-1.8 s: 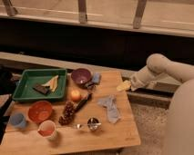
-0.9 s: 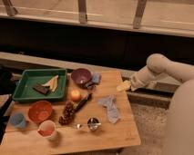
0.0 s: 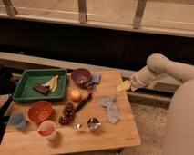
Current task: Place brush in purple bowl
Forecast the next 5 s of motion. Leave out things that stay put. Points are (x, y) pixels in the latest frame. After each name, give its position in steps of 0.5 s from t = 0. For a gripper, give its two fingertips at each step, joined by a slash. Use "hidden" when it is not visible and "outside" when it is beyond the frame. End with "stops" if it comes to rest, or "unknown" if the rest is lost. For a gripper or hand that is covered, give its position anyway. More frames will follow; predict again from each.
black-handled brush: (85, 97) (85, 97) (85, 97) (85, 97) (85, 97) (85, 97) (85, 97) (85, 97) (86, 97) (88, 98) (90, 98)
robot's right gripper: (118, 91)/(132, 89) (118, 91)/(132, 89) (106, 89)/(121, 83) (93, 85)/(108, 79) (92, 85)/(108, 79) (89, 90)/(104, 86) (86, 93)/(101, 91) (83, 93)/(98, 90) (84, 94)/(97, 90) (89, 93)/(94, 92) (92, 93)/(96, 92)

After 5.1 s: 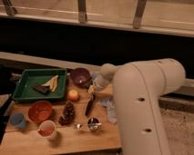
black-handled brush: (91, 98) (95, 93) (97, 88) (92, 82) (83, 76) (81, 76) (79, 77) (77, 75) (78, 76) (80, 81) (85, 87)
orange-red apple: (73, 95) (73, 95) (73, 95) (73, 95) (73, 95) (73, 95) (73, 95) (73, 95) (73, 95) (77, 96) (79, 96)
robot's right gripper: (92, 93)/(96, 92) (96, 89)/(100, 89) (100, 84)/(104, 84) (94, 78)/(98, 77) (85, 72)/(89, 71) (86, 73)/(89, 72) (82, 74)/(86, 73) (79, 71)/(83, 70) (77, 71)/(85, 70) (76, 73)/(87, 71) (75, 73)/(87, 71)

